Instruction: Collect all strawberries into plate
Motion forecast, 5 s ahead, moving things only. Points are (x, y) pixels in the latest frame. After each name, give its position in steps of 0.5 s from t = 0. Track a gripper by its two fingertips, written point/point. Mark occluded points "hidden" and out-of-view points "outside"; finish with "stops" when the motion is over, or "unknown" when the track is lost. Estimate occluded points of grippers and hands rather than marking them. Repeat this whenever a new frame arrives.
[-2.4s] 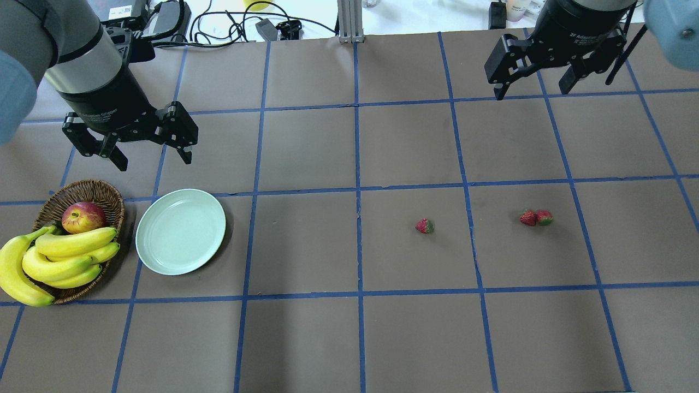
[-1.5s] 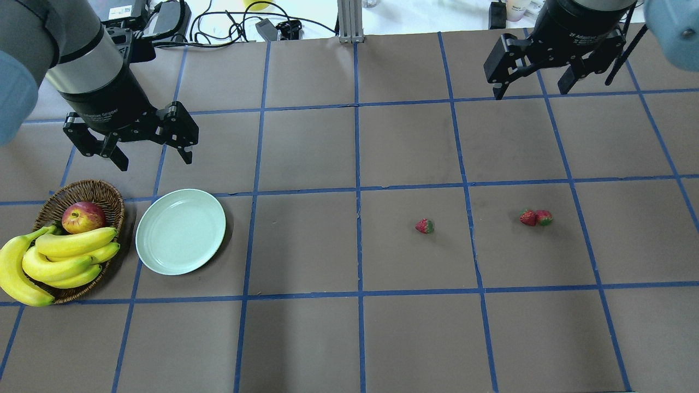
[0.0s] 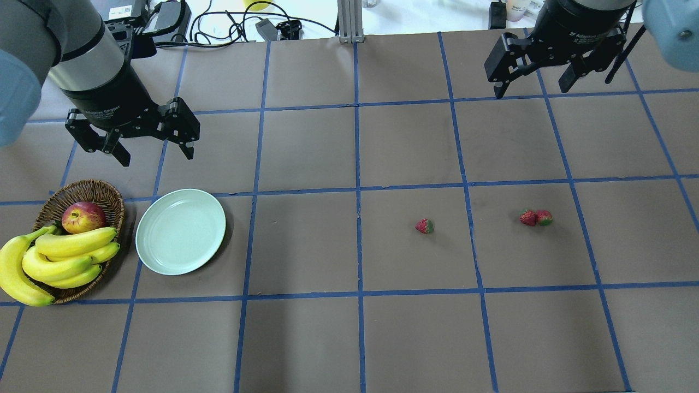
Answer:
robot's right gripper: (499, 93)/(559, 88) (499, 92)/(559, 87) (499, 91)/(559, 86) (499, 92)/(560, 87) (500, 91)/(560, 86) (496, 96)/(555, 91) (481, 116)/(537, 112) (434, 151)/(483, 145) (409, 198)/(450, 196) (409, 223)/(447, 220) (410, 227)/(441, 224)

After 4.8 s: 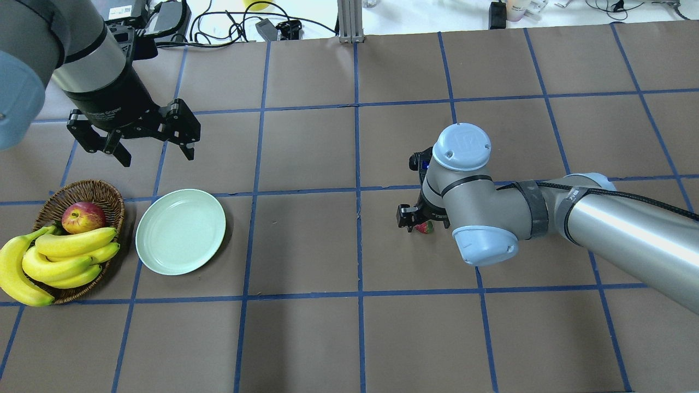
red strawberry: (425, 226) (425, 225) (413, 213) (358, 215) (319, 235) stops
robot's left gripper: (132, 163)/(190, 156) (133, 163)/(191, 157) (133, 165)/(191, 159) (133, 165)/(191, 158) (132, 165)/(190, 159) (131, 164)/(190, 158) (139, 162)/(195, 155) (202, 175)/(250, 163) (250, 201)/(292, 184) (289, 232)/(325, 214) (302, 246)/(335, 229)
robot's right gripper: (410, 227)/(444, 224) (416, 226)/(432, 224) (412, 214)/(427, 214) (342, 210)/(358, 210) (311, 233)/(327, 236) (307, 217)/(344, 223) (408, 174)/(452, 177) (504, 180)/(549, 178) (518, 204)/(561, 203) (503, 207)/(544, 207) (499, 211)/(538, 211)

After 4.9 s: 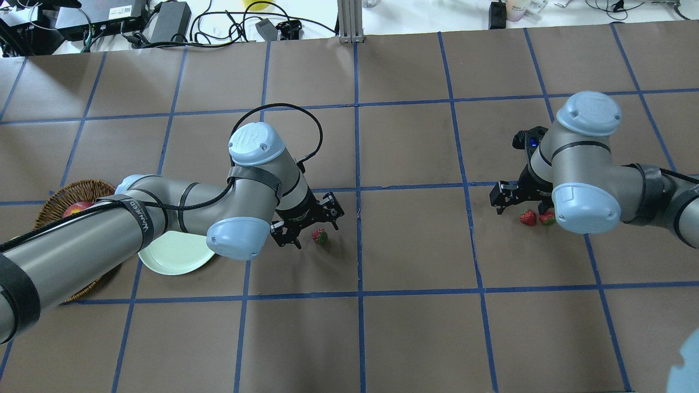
red strawberry: (320, 236) (320, 235) (296, 203) (238, 181) (180, 196) (172, 206) (167, 215) (172, 223) stops
red strawberry: (528, 217) (528, 217) (522, 219) (523, 218) (524, 211) (443, 206) (355, 201) (316, 219) (310, 224) stops
robot's left gripper: (301, 245)/(335, 227) (317, 243)/(330, 237) (301, 214)/(314, 208) (232, 189)/(246, 185) (177, 201)/(191, 199) (164, 219)/(178, 217) (161, 223)/(176, 221) (147, 218)/(181, 213) (127, 179)/(172, 173) (125, 142)/(177, 136) (131, 144)/(186, 137)
robot's right gripper: (500, 210)/(538, 211) (499, 215)/(537, 216) (503, 217)/(531, 218) (513, 218)/(532, 217) (516, 213)/(531, 212) (459, 183)/(474, 182) (349, 199)/(363, 201) (309, 218)/(322, 221) (305, 216)/(327, 221) (366, 186)/(409, 192) (492, 174)/(539, 173)

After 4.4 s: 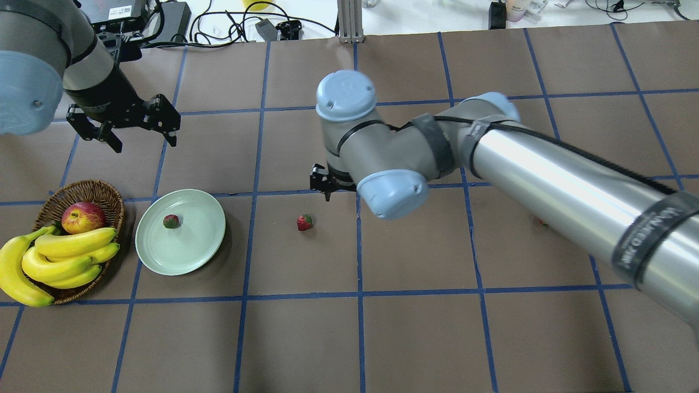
red strawberry: (546, 217) (546, 217) (546, 217) (546, 217) (547, 217) (548, 216) (549, 215) (499, 209) (430, 200) (382, 217) (338, 238)
robot's left gripper: (123, 149)/(173, 143) (129, 140)/(184, 133) (133, 152)/(188, 145) (132, 158)/(187, 151) (133, 160)/(188, 153) (133, 160)/(188, 154) (133, 161)/(188, 155) (136, 165)/(190, 159) (136, 165)/(190, 159) stops
robot's right gripper: (333, 197)/(374, 204) (460, 171)/(506, 172) (528, 197)/(573, 195) (522, 212)/(562, 205) (533, 217)/(570, 208) (536, 219)/(561, 212) (539, 218)/(552, 214) (534, 199)/(547, 196) (426, 195)/(441, 195) (350, 221)/(364, 223) (330, 235)/(343, 238)

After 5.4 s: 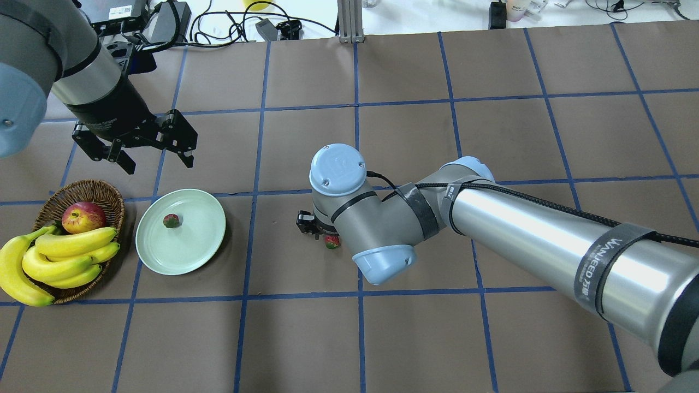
red strawberry: (308, 223) (308, 223) (308, 223) (308, 223) (308, 223) (308, 223) (307, 223) (305, 225) (294, 204) (235, 187) (186, 199)
robot's left gripper: (136, 171)/(190, 164) (144, 174)/(196, 167) (192, 183)/(239, 172) (243, 206)/(284, 191) (268, 218)/(306, 201) (279, 224)/(315, 207) (283, 228)/(316, 213) (295, 230)/(311, 222) (290, 211)/(305, 204) (230, 188)/(248, 185) (168, 200)/(187, 199)
robot's right gripper: (320, 234)/(346, 238) (355, 184)/(398, 190) (466, 105)/(518, 108) (512, 73)/(574, 66) (526, 89)/(590, 79) (523, 92)/(587, 82) (524, 93)/(589, 84) (520, 105)/(584, 97) (514, 114)/(578, 106) (513, 109)/(577, 100) (514, 103)/(577, 94)

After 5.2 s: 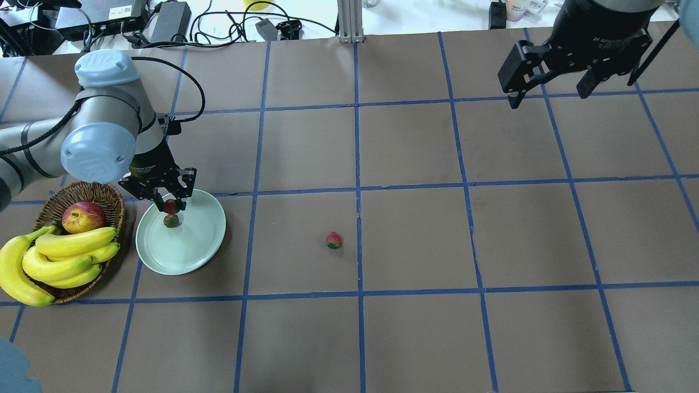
red strawberry: (171, 206) (186, 225) (163, 252) (158, 243) (154, 236) (153, 235) hidden (153, 235) stops
red strawberry: (333, 240) (333, 240) (333, 240) (333, 240) (333, 240) (333, 240) (336, 240) (327, 226) (270, 202) (216, 201) (197, 209)
robot's left gripper: (164, 209)/(183, 208) (164, 219)/(184, 218) (168, 210)/(210, 204) (238, 198)/(278, 185) (294, 220)/(331, 203) (308, 235)/(344, 219) (326, 238)/(342, 232) (327, 225)/(336, 222) (267, 190)/(274, 188) (212, 194)/(220, 193) (189, 210)/(197, 209)

